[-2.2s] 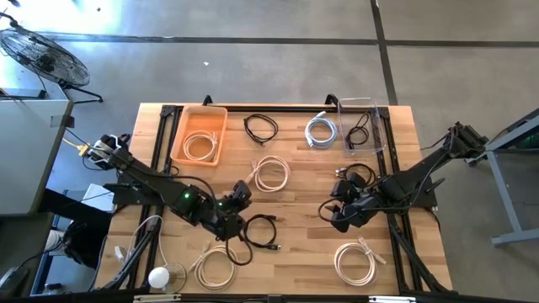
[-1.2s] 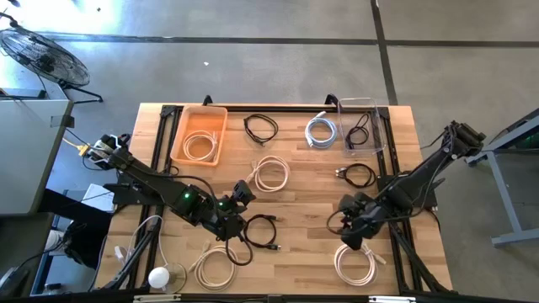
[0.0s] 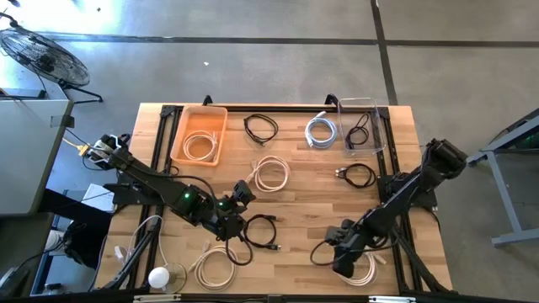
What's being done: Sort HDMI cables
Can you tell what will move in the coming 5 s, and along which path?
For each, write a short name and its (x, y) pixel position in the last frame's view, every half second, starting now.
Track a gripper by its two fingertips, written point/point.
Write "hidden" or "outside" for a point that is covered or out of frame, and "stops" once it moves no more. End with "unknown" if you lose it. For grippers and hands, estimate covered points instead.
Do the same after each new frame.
robot's right gripper: (335, 263)/(338, 251) (329, 262)/(332, 251) (334, 251)/(341, 243) (342, 248)/(349, 238) (347, 262)/(350, 246) (354, 265)/(349, 250) (350, 250)/(347, 236) (338, 267)/(336, 252) (341, 263)/(337, 249) (347, 258)/(343, 244) (352, 257)/(348, 243)

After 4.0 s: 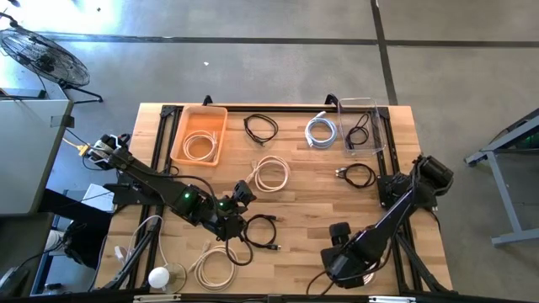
coiled white HDMI cable: (356, 263) (356, 263) (356, 263) (351, 265) (349, 266) (331, 260) (318, 260) (310, 260) (304, 268) (302, 271) (297, 268)
robot's left gripper: (257, 197)/(248, 207) (257, 197)/(248, 207) (257, 197)/(248, 207) (257, 198)/(249, 208) (258, 198)/(249, 208) (258, 198)/(250, 208) (258, 198)/(249, 208) (272, 205)/(267, 218) (277, 241)/(267, 256) (280, 234)/(271, 247) (280, 233)/(271, 247)
robot's right gripper: (341, 263)/(337, 249) (347, 258)/(343, 244) (352, 257)/(348, 243) (347, 252)/(347, 244) (346, 247)/(346, 244) (327, 245)/(327, 242) (311, 244)/(310, 241) (304, 243)/(303, 240) (291, 256)/(290, 253) (288, 253)/(287, 251) (284, 250)/(283, 248)

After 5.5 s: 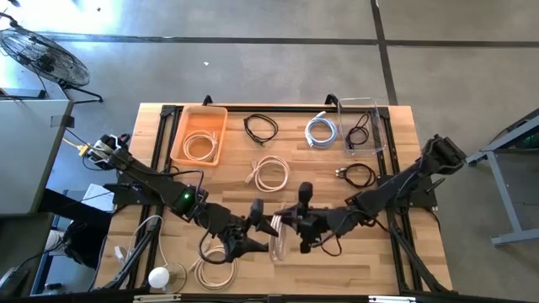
coiled white HDMI cable: (277, 236) (285, 226) (290, 222) (289, 222) stops
robot's left gripper: (279, 236)/(270, 249) (278, 231)/(269, 246) (279, 224)/(272, 240) (280, 217)/(275, 235) (282, 229)/(275, 246) (283, 224)/(277, 242) (283, 224)/(276, 240) (283, 224)/(276, 240) (284, 226)/(277, 242) (285, 224)/(279, 241) (284, 228)/(280, 238)
robot's right gripper: (275, 217)/(275, 215) (289, 204)/(289, 202) (296, 207)/(297, 205) (292, 203)/(293, 201) stops

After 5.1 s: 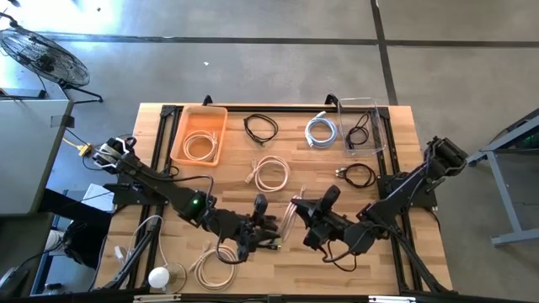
coiled white HDMI cable: (289, 218) (291, 218) (294, 217) (297, 213) (286, 192) (233, 146) (202, 129) (192, 128) (195, 131) (199, 137) (201, 137)
robot's left gripper: (283, 231)/(281, 234) (281, 230)/(281, 230) (282, 230)/(281, 230) (282, 228)/(282, 228) (272, 207)/(272, 208) (231, 165)/(231, 165) (204, 145)/(204, 145) (194, 137)/(194, 137) (194, 143)/(194, 143) (198, 149)/(198, 152) (199, 146)/(200, 153)
robot's right gripper: (291, 203)/(291, 201) (291, 204)/(292, 200) (292, 215)/(296, 204) (306, 205)/(313, 194) (318, 225)/(327, 212) (321, 228)/(329, 215) (320, 228)/(328, 215) (313, 228)/(318, 214) stops

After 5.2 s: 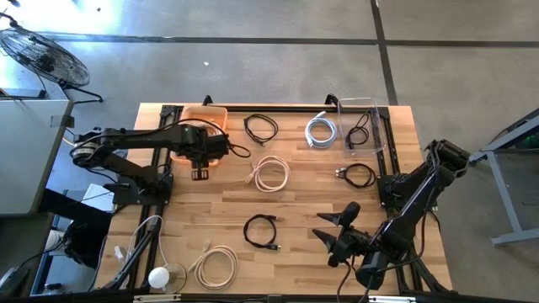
robot's left gripper: (204, 153)/(204, 160) (239, 148)/(237, 155) (240, 140)/(239, 148) (242, 137)/(241, 144) (260, 137)/(258, 143) (263, 136)/(261, 142) (260, 138)/(258, 144) (260, 141)/(258, 146) (260, 140)/(259, 146) (256, 141)/(256, 142) (258, 152)/(258, 152)

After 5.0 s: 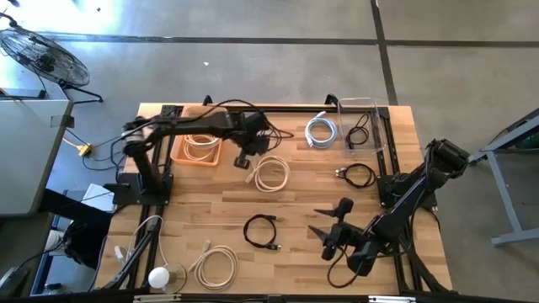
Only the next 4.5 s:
coiled black HDMI cable: (264, 137) (273, 173) (272, 199) (273, 198) (273, 197) (273, 197) (274, 195) (277, 192) (306, 165) (343, 132)
robot's left gripper: (258, 152)/(258, 152) (262, 189)/(262, 189) (256, 215)/(256, 215) (256, 214)/(256, 214) (256, 214)/(256, 214) (256, 214)/(256, 214) (257, 212)/(257, 212) (261, 202)/(258, 205) (258, 201)/(253, 210) (259, 192)/(254, 201)
robot's right gripper: (309, 226)/(314, 211) (299, 240)/(299, 224) (293, 232)/(294, 217) (293, 229)/(293, 216) (289, 224)/(289, 212) (285, 217)/(285, 206) (282, 210)/(282, 205) (284, 203)/(284, 202) (291, 188)/(291, 188) (328, 137)/(328, 137)

